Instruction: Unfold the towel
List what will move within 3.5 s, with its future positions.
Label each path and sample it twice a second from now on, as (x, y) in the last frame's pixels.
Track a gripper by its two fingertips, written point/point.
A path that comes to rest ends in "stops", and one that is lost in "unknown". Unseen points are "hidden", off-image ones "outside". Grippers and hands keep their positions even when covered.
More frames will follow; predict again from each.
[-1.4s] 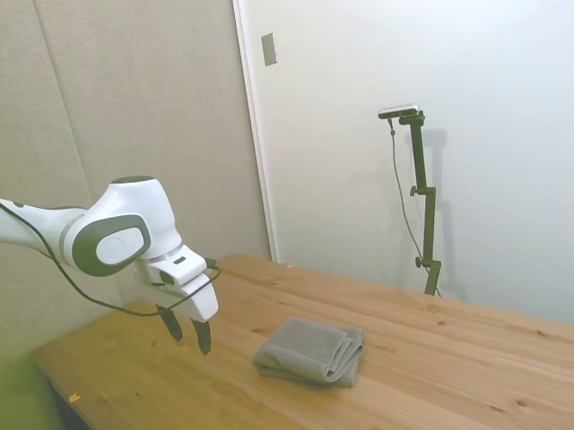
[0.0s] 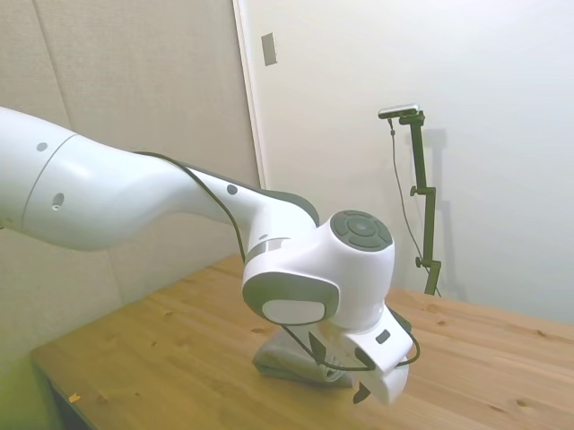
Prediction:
gray towel: (310, 353) (310, 353) (310, 353) (310, 353) (309, 352) (305, 351) (294, 348) (282, 346)
gripper: (356, 398)/(323, 363) (347, 387)/(315, 355) (330, 388)/(300, 357) (330, 384)/(303, 357) (323, 374)/(311, 362) (314, 351)/(311, 349) (261, 305)/(261, 305) (218, 313)/(218, 313)

